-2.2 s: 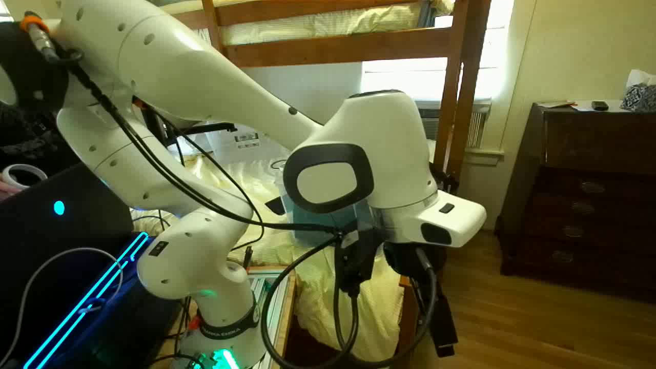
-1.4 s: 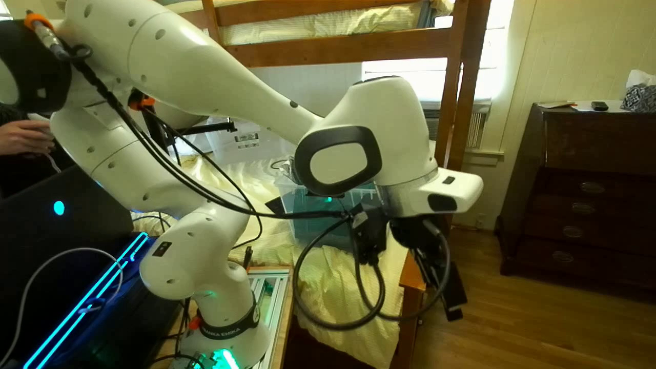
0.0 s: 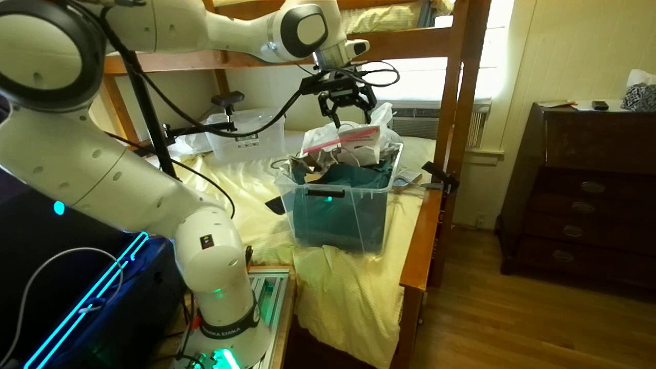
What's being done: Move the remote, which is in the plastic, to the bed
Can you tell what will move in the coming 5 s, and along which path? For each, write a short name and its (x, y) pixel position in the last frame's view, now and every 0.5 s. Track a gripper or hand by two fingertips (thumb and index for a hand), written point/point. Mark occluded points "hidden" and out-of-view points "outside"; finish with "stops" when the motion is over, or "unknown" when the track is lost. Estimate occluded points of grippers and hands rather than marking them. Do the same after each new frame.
human hand: outside (64, 138)/(70, 149) (51, 142)/(54, 153) (53, 136)/(52, 147) (41, 152)/(47, 162) (27, 165)/(41, 175) (31, 167)/(47, 176) (40, 167)/(53, 176) (51, 167)/(58, 176) stops
gripper: (369, 123)/(341, 127) (358, 122)/(332, 126) (359, 121)/(333, 125) (352, 113)/(328, 116) (355, 116)/(333, 121) (354, 112)/(334, 117) (356, 126)/(336, 129) (356, 135)/(337, 137) (359, 138)/(339, 140) (361, 143)/(343, 145) (365, 145)/(347, 147)

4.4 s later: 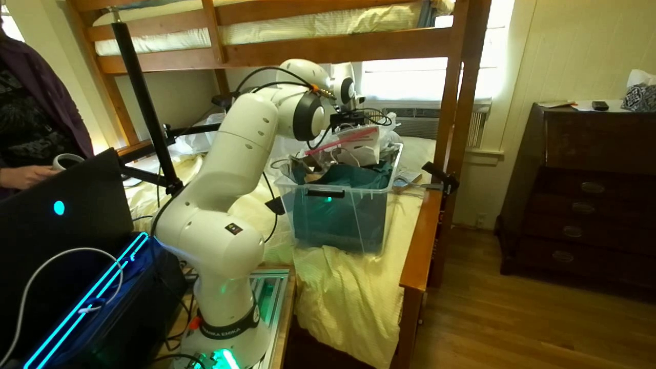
black remote control: hidden hidden hidden hidden hidden (356, 120) (347, 120) (337, 120) (328, 117) (321, 110) (318, 108)
human hand: (53, 168)/(59, 176) (55, 169)/(59, 177) (56, 170)/(59, 178) (48, 165)/(50, 174) (34, 156)/(33, 166) (20, 146)/(17, 158) outside outside outside outside outside
gripper: (361, 142)/(342, 144) (365, 144)/(346, 147) (365, 149)/(351, 151) (363, 147)/(352, 148) (360, 131)/(349, 133) (363, 113)/(352, 117) (352, 113)/(341, 117) (342, 116)/(330, 119) (330, 103)/(318, 107) (308, 90)/(298, 96) (306, 97)/(299, 103)

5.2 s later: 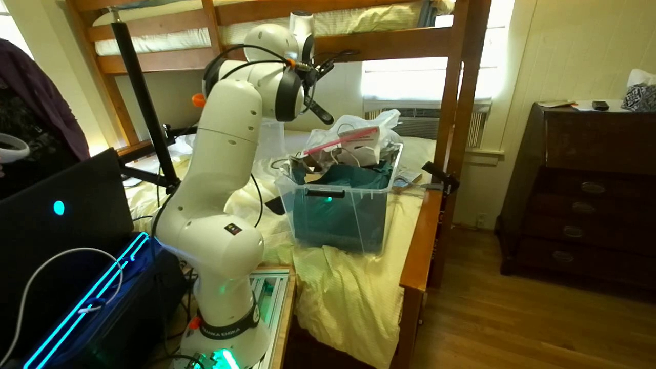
black remote control: (318, 110) (312, 113) (290, 120) (276, 124) (267, 131) (262, 144) (253, 164) (257, 176) (260, 187) (258, 191) (241, 195)
human hand: outside outside outside outside (51, 154)/(53, 165) (31, 169)/(45, 180) outside outside (29, 186)/(35, 194) outside outside
gripper: (306, 97)/(299, 103) (304, 99)/(296, 104) (290, 103)/(279, 105) (274, 114)/(261, 114) (275, 116)/(263, 116) (273, 134)/(261, 132) (269, 154)/(257, 152) (272, 171)/(260, 170) (274, 174)/(262, 173) (277, 182)/(267, 179) (261, 187)/(254, 183)

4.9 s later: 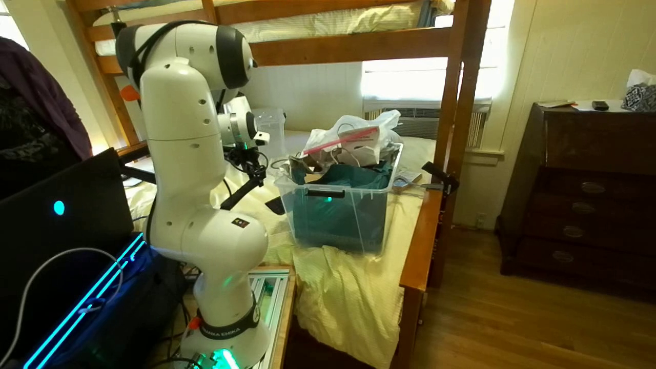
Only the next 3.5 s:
black remote control: (239, 194) (253, 202) (263, 209) (271, 217) (272, 224) stops
gripper: (261, 185)/(253, 181) (272, 193)/(264, 190) (280, 198)/(272, 195) (288, 197)/(277, 195) (285, 178)/(268, 176) (256, 170)/(237, 168) stops

